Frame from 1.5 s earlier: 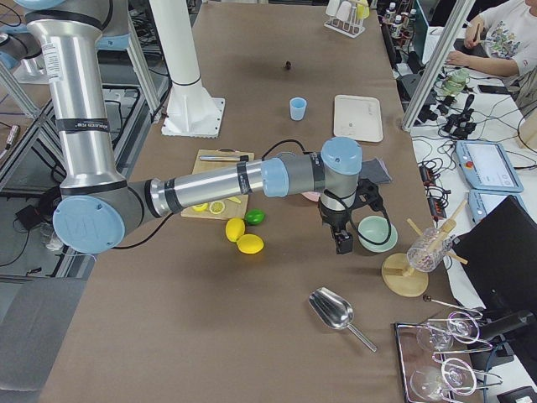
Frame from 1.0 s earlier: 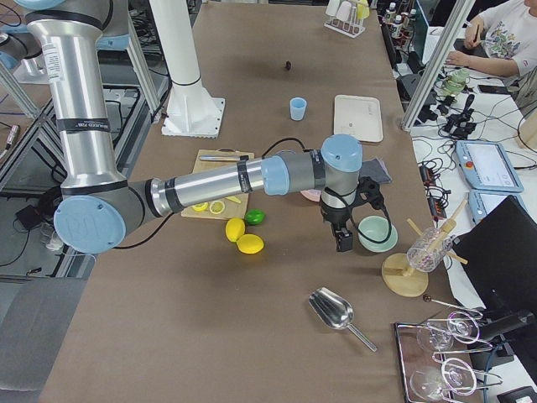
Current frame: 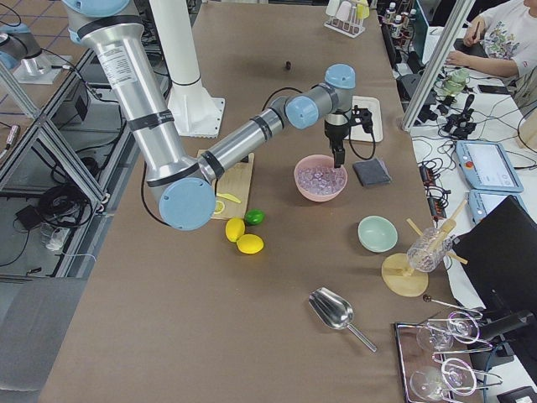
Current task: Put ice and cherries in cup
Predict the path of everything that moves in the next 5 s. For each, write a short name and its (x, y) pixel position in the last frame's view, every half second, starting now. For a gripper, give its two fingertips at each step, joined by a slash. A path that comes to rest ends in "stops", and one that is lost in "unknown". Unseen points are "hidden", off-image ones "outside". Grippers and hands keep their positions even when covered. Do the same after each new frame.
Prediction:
clear ice cube: (322, 184) (322, 184) (322, 184) (322, 184) (322, 184) (322, 184) (322, 184) (322, 184) (322, 184) (322, 184) (325, 172)
black robot gripper: (337, 168)/(338, 160) (334, 172)/(334, 164) (330, 176)/(330, 168) (328, 180)/(327, 173) (326, 184)/(325, 177) (324, 185)/(324, 179) (324, 185)/(324, 181) (323, 185)/(323, 182) (322, 185)/(322, 182) (321, 184)/(321, 182) (324, 173)/(324, 170)

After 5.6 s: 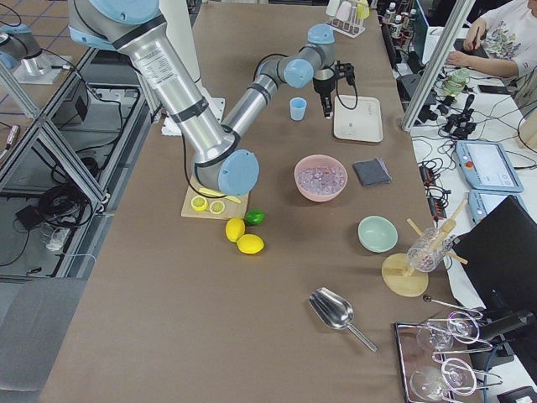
clear ice cube: (328, 117) (319, 108) (310, 100) hidden hidden hidden hidden hidden hidden hidden hidden
black robot gripper: (328, 118)/(328, 115) (319, 109)/(319, 107) (310, 101)/(310, 98) (306, 100)/(306, 97) (304, 102)/(304, 99) (302, 103)/(302, 100) (317, 111)/(317, 107) (328, 128)/(326, 122) (328, 152)/(325, 145) (329, 175)/(324, 167) (325, 183)/(320, 174)

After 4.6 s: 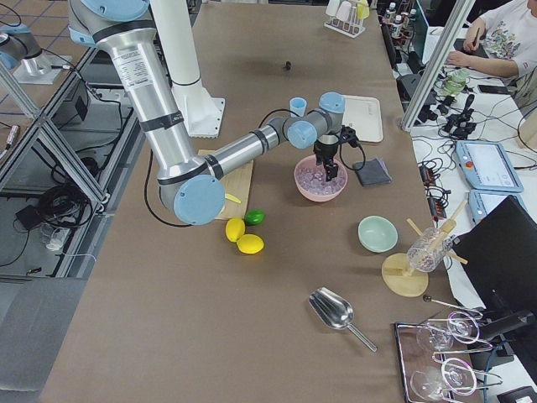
black robot gripper: (329, 181)/(324, 173) (324, 183)/(318, 175) (320, 185)/(314, 177) (317, 185)/(312, 178) (315, 185)/(311, 179) (314, 182)/(311, 178) (313, 180)/(311, 178) (315, 151)/(313, 149) (312, 130)/(311, 128) (307, 118)/(306, 115) (301, 106)/(301, 103)

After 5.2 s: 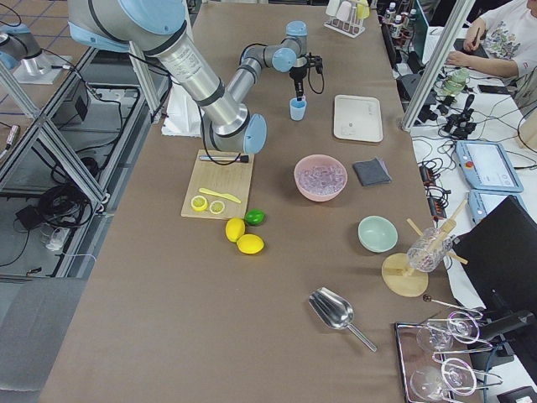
black robot gripper: (300, 102)/(300, 98) (309, 103)/(307, 98) (328, 130)/(319, 119) (339, 150)/(326, 140) (347, 168)/(331, 159) (354, 185)/(336, 177) (348, 184)/(330, 177) (344, 185)/(327, 178) (342, 186)/(327, 180) (341, 188)/(327, 182) (340, 188)/(330, 185)

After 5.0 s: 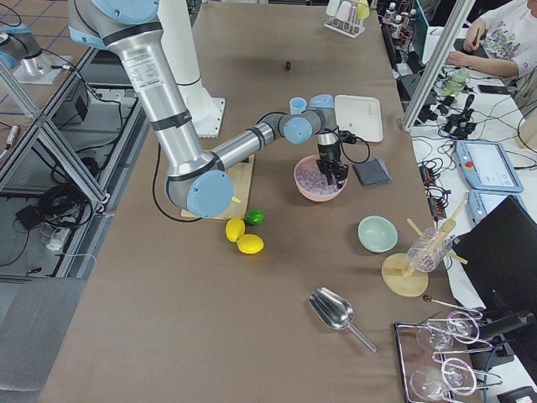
black robot gripper: (340, 188)/(330, 185) (338, 188)/(331, 185) (337, 187)/(332, 186) (336, 187)/(331, 186) (337, 187)/(325, 183) (337, 187)/(320, 181) (335, 188)/(318, 183) (334, 189)/(317, 185) (332, 190)/(318, 186) (329, 189)/(320, 187) (327, 189)/(323, 187)

